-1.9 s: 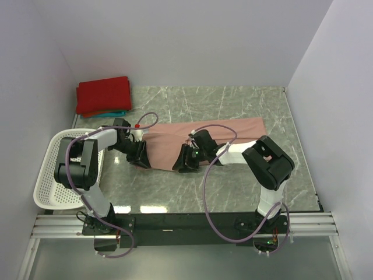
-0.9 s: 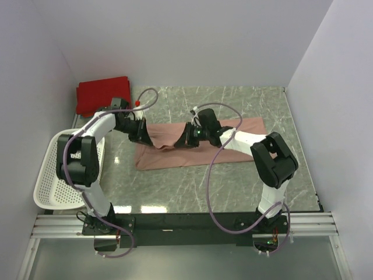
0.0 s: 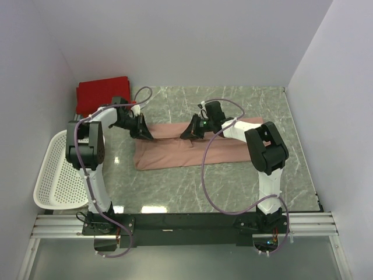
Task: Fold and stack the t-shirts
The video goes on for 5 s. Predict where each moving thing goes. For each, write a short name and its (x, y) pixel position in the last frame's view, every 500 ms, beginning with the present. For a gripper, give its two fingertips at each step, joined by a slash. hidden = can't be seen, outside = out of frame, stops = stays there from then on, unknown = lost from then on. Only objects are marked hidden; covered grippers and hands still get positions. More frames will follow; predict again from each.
pink t-shirt with pixel-art print: (199, 144) (199, 144) (199, 144) (199, 144) (199, 145) (198, 147) (197, 149) (193, 154) (190, 158) (188, 156) (187, 154)
robot's left gripper: (153, 139)/(153, 139) (152, 148)/(152, 148) (149, 151)/(152, 150) (165, 142)/(168, 142) (160, 144)/(164, 144) (158, 112)/(162, 113) (158, 111)/(160, 111) (154, 126)/(156, 126) (162, 113)/(164, 113) (162, 103)/(166, 103) (168, 138)/(170, 136)
robot's right gripper: (181, 137)/(181, 137) (183, 143)/(183, 143) (184, 151)/(189, 154) (215, 123)/(218, 123) (243, 139)/(246, 137) (233, 173)/(234, 172) (229, 153)/(229, 153) (221, 181)/(221, 181) (203, 161)/(204, 160) (199, 126)/(200, 126) (186, 124)/(187, 124)

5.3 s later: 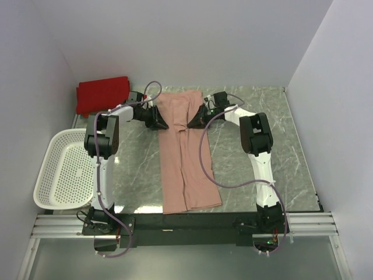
robot's left gripper: (166, 129)/(168, 127) (167, 124)/(169, 123) (162, 116)/(166, 115) (170, 122)/(174, 123) (170, 126)/(174, 126) (170, 124)/(175, 123) (152, 106)/(166, 105) (137, 79)/(151, 93) (145, 170)/(144, 190) (153, 190)/(150, 203) (154, 186)/(151, 199)
robot's right gripper: (188, 126)/(189, 127) (193, 117)/(194, 118) (198, 104)/(201, 105) (191, 121)/(194, 118) (197, 126)/(200, 124) (200, 120)/(203, 117) (205, 108)/(217, 100) (203, 107)/(214, 90) (203, 192)/(202, 174) (206, 208)/(202, 196) (205, 204)/(203, 198)

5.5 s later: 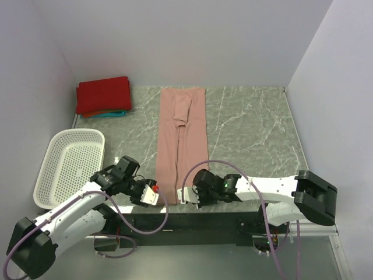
pink t-shirt with pixel-art print: (182, 148) (182, 148) (183, 147) (183, 146) (184, 144) (185, 136) (184, 129) stops
robot's left gripper: (156, 191)/(152, 203) (162, 197)/(157, 208) (164, 198)/(163, 200) (163, 199)/(163, 199) (164, 190)/(164, 190) (167, 154)/(167, 154) (163, 133)/(163, 133) (165, 129)/(165, 129) (161, 118)/(163, 128) (154, 140)/(157, 151) (161, 156)/(161, 167)
robot's right gripper: (203, 199)/(203, 199) (205, 198)/(205, 198) (206, 197)/(206, 197) (206, 196)/(206, 196) (209, 191)/(209, 191) (208, 161)/(208, 161) (202, 135)/(202, 135) (202, 130)/(202, 130) (202, 127)/(204, 122) (205, 141)/(206, 137) (205, 161)/(205, 157)

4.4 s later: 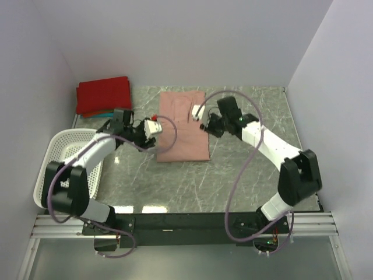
pink t-shirt with pixel-art print: (183, 127) (183, 127) (183, 127) (183, 121) (185, 140) (187, 161) (185, 157) (185, 161) (188, 172) (188, 173) (189, 176)
robot's left gripper: (152, 134)/(155, 145) (160, 157)/(161, 168) (162, 157)/(162, 161) (161, 150)/(161, 150) (164, 161)/(164, 161) (164, 179)/(164, 179) (163, 147)/(163, 147) (162, 161)/(162, 161) (162, 161)/(164, 168) (182, 158)/(182, 166) (187, 166)/(187, 170)
robot's right gripper: (207, 133)/(208, 129) (206, 163)/(206, 158) (205, 162)/(205, 159) (207, 152)/(207, 152) (211, 157)/(211, 157) (218, 177)/(218, 177) (208, 147)/(208, 147) (208, 159)/(208, 159) (208, 158)/(209, 156) (198, 143)/(198, 143) (192, 142)/(192, 142)

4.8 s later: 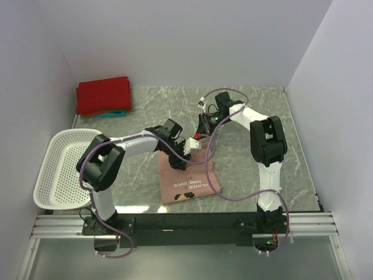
pink t-shirt with pixel-art print: (188, 173) (189, 181) (191, 187) (191, 182) (190, 177) (190, 176) (190, 174) (189, 172) stops
robot's left gripper: (185, 163)/(186, 170) (188, 178)/(188, 178) (192, 180)/(192, 180) (191, 167)/(191, 167) (189, 156)/(189, 156) (187, 156)/(187, 156) (186, 158)/(186, 158) (186, 152)/(186, 152) (175, 129)/(179, 138) (163, 146)/(168, 149) (163, 151)/(168, 152)
robot's right gripper: (194, 140)/(194, 140) (191, 148)/(191, 148) (184, 162)/(184, 162) (185, 166)/(185, 166) (185, 165)/(185, 165) (187, 160)/(187, 160) (190, 145)/(190, 145) (189, 152)/(189, 152) (204, 124)/(209, 122) (206, 139)/(211, 138) (203, 149)/(208, 148)

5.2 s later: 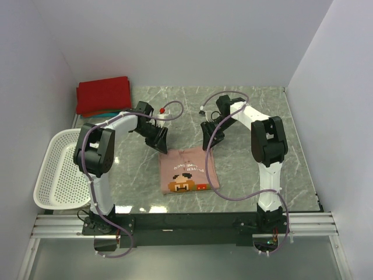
pink t-shirt with pixel-art print: (188, 170) (188, 170) (188, 170) (187, 167) (186, 161) (186, 155) stops
robot's left gripper: (163, 152)/(167, 153) (163, 152)/(167, 153) (162, 151)/(167, 153) (162, 151)/(162, 151) (160, 142)/(160, 142) (151, 131)/(156, 132) (174, 149)/(177, 148) (164, 148)/(166, 147) (180, 167)/(181, 167) (174, 171)/(175, 170) (171, 175)/(172, 174)
robot's right gripper: (203, 150)/(208, 148) (206, 149)/(206, 149) (206, 149)/(206, 149) (210, 149)/(210, 149) (211, 140)/(211, 140) (208, 127)/(214, 127) (188, 151)/(190, 152) (199, 148)/(200, 149) (187, 172)/(188, 173) (198, 174)/(198, 174) (197, 171)/(198, 172)

